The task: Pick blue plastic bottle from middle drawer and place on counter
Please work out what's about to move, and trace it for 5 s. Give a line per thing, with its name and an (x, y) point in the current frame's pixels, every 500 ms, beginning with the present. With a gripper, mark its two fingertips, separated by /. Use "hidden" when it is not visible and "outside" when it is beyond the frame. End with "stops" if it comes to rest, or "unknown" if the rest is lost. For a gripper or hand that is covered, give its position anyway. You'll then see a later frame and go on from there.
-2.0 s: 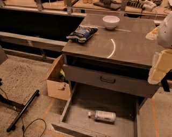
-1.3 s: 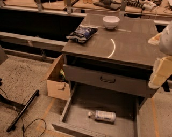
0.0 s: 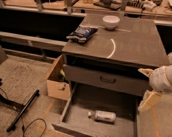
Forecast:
robot gripper: (138, 70)/(140, 110) (137, 79)/(137, 117) (131, 89)/(132, 125) (124, 96)/(126, 130) (121, 98)/(123, 131) (118, 99)/(120, 132) (115, 103)/(115, 134) (110, 103)/(109, 132) (106, 103)/(105, 130) (104, 104)/(102, 127) (102, 108)/(101, 121)

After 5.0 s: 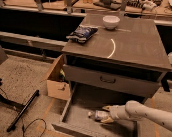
clear plastic bottle with blue label: (103, 116) (104, 115) (107, 115) (116, 113) (124, 108) (128, 103) (130, 100) (137, 89) (141, 73) (137, 56) (131, 43)
robot gripper: (102, 108)/(101, 121) (103, 108)/(103, 120) (107, 108)/(107, 119) (114, 105)/(115, 117) (122, 101)/(123, 113) (126, 95)/(128, 108) (128, 92)/(130, 106) (135, 80)/(136, 95) (138, 64)/(140, 79) (135, 47)/(137, 61) (130, 35)/(130, 48)

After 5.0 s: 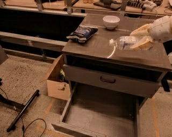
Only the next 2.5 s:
clear plastic bottle with blue label: (131, 43) (129, 42) (127, 42) stops
robot gripper: (130, 35)/(130, 48) (128, 34)/(128, 45) (127, 34)/(125, 45) (127, 32)/(124, 46) (136, 29)/(130, 49) (149, 26)/(139, 53)

